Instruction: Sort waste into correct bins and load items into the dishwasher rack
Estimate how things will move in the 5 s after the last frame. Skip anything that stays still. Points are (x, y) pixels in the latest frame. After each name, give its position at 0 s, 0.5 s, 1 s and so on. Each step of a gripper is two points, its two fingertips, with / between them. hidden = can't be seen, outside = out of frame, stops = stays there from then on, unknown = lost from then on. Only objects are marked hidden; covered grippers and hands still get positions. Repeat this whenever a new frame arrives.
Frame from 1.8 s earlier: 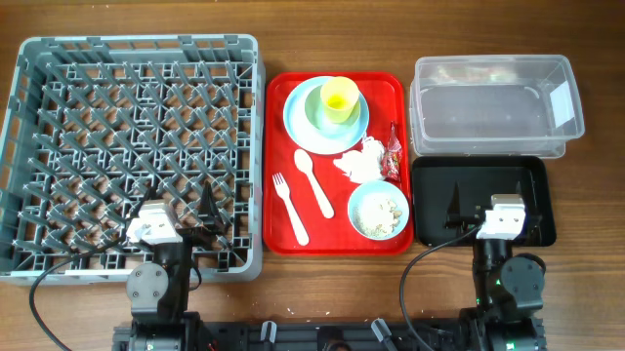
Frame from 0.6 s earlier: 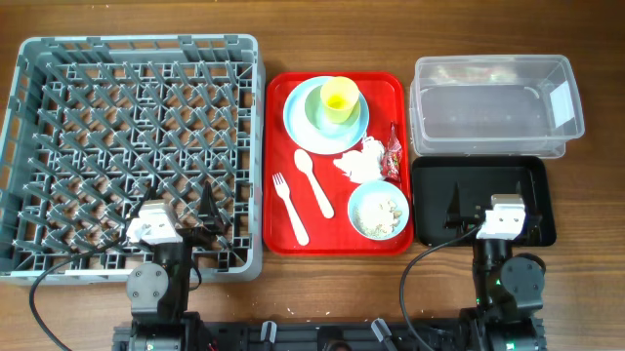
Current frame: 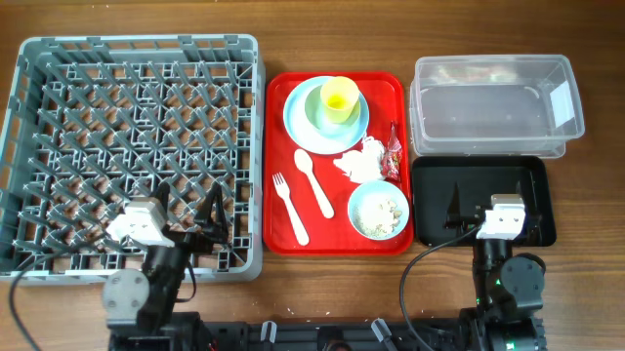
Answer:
white plastic fork: (290, 209) (290, 209) (290, 209) (297, 200) (282, 187) (248, 175) stops
white plastic spoon: (313, 182) (313, 182) (313, 182) (313, 182) (313, 182) (313, 182) (313, 182) (313, 182) hidden (216, 180) (220, 184)
robot's left gripper: (167, 183)/(215, 183) (240, 147)/(253, 142) (292, 205)/(307, 200) (297, 210)/(298, 209) (239, 151)/(241, 151) (240, 169)/(242, 169) (264, 149)/(280, 144) (310, 180)/(326, 173) (302, 161)/(302, 161) (205, 163)/(205, 163) (213, 174)/(235, 175)

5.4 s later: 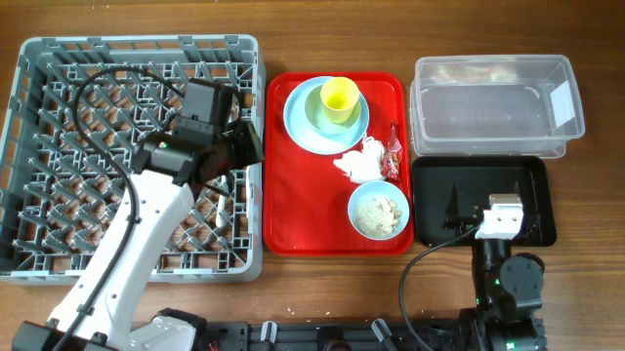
yellow cup: (339, 99) (339, 99) (339, 99) (308, 92) (277, 85) (251, 81) (242, 93) (235, 103) (235, 109) stops
robot's left gripper: (233, 150)/(257, 142) (301, 121)/(316, 119) (353, 90)/(361, 92) (354, 100)/(361, 102) (334, 95)/(334, 95) (248, 67)/(248, 67) (237, 86)/(237, 86) (214, 124)/(233, 103) (240, 79)/(240, 79) (218, 101)/(218, 101) (132, 123)/(190, 97)

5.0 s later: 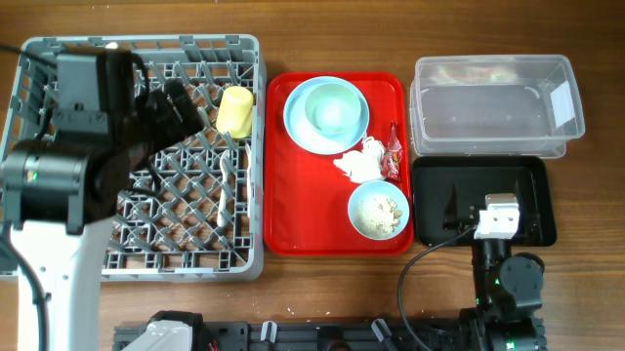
crumpled white napkin: (361, 161) (361, 161) (361, 161) (362, 162) (400, 142) (455, 116) (457, 125) stops
red snack wrapper: (393, 154) (393, 154) (393, 154) (392, 155) (383, 155) (369, 151) (369, 151) (369, 151) (370, 152) (369, 156) (367, 163)
robot's left gripper: (132, 123)/(190, 97) (128, 144)/(187, 117) stops
robot's right gripper: (455, 184)/(513, 183) (428, 188)/(484, 165) (387, 154)/(400, 158) (349, 160)/(374, 159) (359, 135)/(360, 135) (460, 107)/(487, 119) (369, 111)/(386, 123) (379, 157)/(383, 164) (381, 154)/(388, 166) (372, 134)/(386, 145) (370, 151)/(381, 160)

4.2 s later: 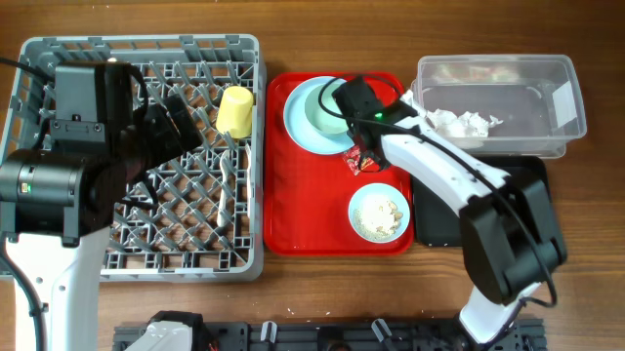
red snack wrapper: (370, 152) (368, 159) (366, 166) (364, 173) (414, 150) (464, 127) hidden (486, 116) stops
robot's right gripper: (374, 134)/(387, 146) (373, 139)/(387, 149) (376, 154)/(378, 155) (354, 170)/(371, 150) (351, 171)/(356, 166) (411, 93)/(411, 92) (459, 92)/(499, 100) (351, 217)/(365, 214) (352, 231)/(364, 230) (348, 233)/(360, 231) (343, 207)/(355, 202)

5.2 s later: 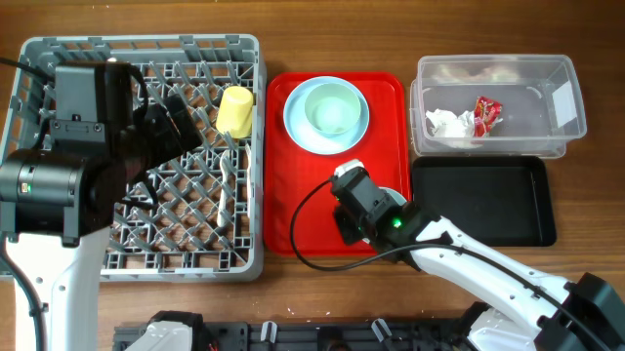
light blue bowl: (382, 216) (381, 216) (378, 216) (380, 215) (384, 213) (384, 216) (413, 205) (449, 189) (478, 174) (479, 164) (474, 156)
robot's right gripper: (342, 212)/(356, 206) (356, 236)/(368, 231) (344, 215)/(347, 214) (354, 239)/(367, 234) (359, 231)/(366, 227) (362, 237)/(363, 236) (366, 198)/(366, 198) (458, 172)/(458, 172) (488, 167)/(488, 167) (495, 159)/(495, 160) (497, 157)/(496, 158)

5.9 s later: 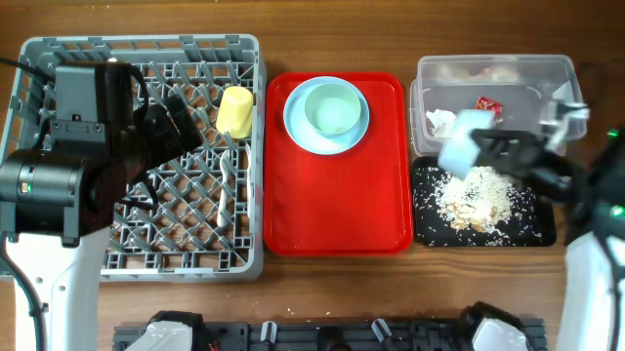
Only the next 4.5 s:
light blue bowl: (465, 142) (352, 191) (334, 197) (322, 201) (322, 201) (321, 200) (316, 198) (309, 173) (300, 142) (260, 162)
robot's left gripper: (129, 144)/(187, 118) (129, 145)/(188, 118) (129, 145)/(188, 118) (115, 125)/(175, 97) (289, 172)/(314, 171) (350, 208)/(367, 215) (342, 200)/(376, 214) (338, 201)/(351, 205) (347, 162)/(347, 162) (257, 142)/(257, 142)
robot's right gripper: (471, 134)/(471, 134) (308, 204)/(326, 200) (531, 205)/(576, 211) (548, 263)/(548, 306) (567, 267)/(531, 307) stops

